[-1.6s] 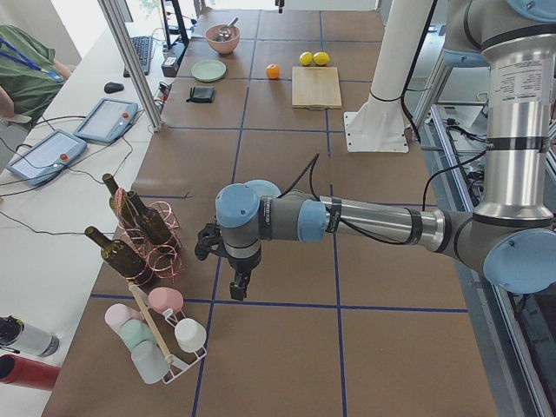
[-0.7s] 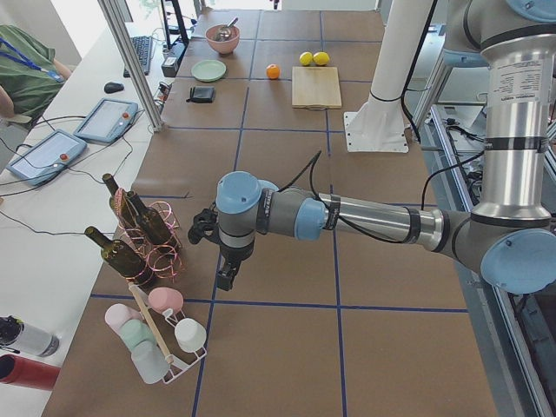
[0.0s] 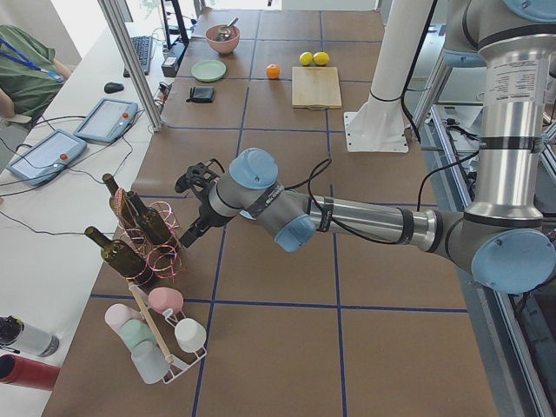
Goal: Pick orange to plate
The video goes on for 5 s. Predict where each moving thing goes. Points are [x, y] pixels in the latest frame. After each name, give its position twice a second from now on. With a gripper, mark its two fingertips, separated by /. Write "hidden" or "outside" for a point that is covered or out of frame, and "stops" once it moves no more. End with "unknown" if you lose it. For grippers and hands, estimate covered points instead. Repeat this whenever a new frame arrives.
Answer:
light blue plate: [257, 200] [257, 200] [257, 200] [257, 200] [257, 196] [256, 190] [256, 176] [258, 155] [260, 133] [261, 128] [261, 128]
robot's left gripper: [186, 242]/[208, 221] [213, 222]/[227, 200] [234, 226]/[238, 204] [249, 226]/[249, 210] [255, 227]/[255, 215] [256, 217]/[256, 217] [249, 185]/[249, 184] [250, 154]/[250, 153] [260, 143]/[260, 142] [261, 145]/[261, 139] [249, 156]/[254, 139]

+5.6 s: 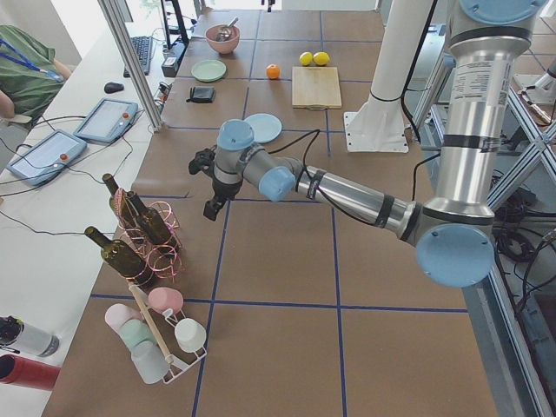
orange: [273, 71] [273, 71] [273, 71] [273, 71] [273, 71] [273, 72] [269, 79] [266, 86] [264, 98] [264, 113] [263, 125]
robot's left gripper: [212, 218]/[230, 200] [221, 291]/[239, 263] [262, 332]/[272, 299] [264, 332]/[273, 298] [262, 329]/[272, 295] stops
robot's right gripper: [269, 14]/[263, 8] [260, 21]/[254, 15] [257, 45]/[253, 37] [263, 69]/[259, 59] [269, 74]/[266, 64] [272, 78]/[268, 68] [273, 80]/[269, 70] [267, 89]/[264, 80] [255, 116]/[255, 106] [257, 130]/[258, 119] [260, 134]/[261, 120]

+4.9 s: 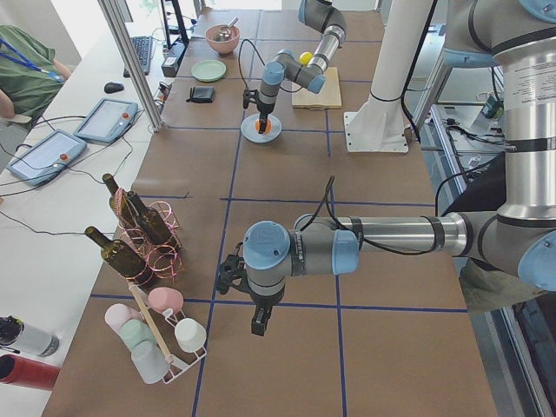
robot's left gripper: [262, 327]/[272, 294] [262, 328]/[272, 295] [264, 329]/[274, 295] [262, 322]/[267, 288] [257, 312]/[263, 278] stops
robot's right gripper: [260, 134]/[261, 121] [255, 128]/[255, 114] [238, 85]/[236, 72] [239, 36]/[233, 27] [259, 14]/[253, 5] [279, 6]/outside stops

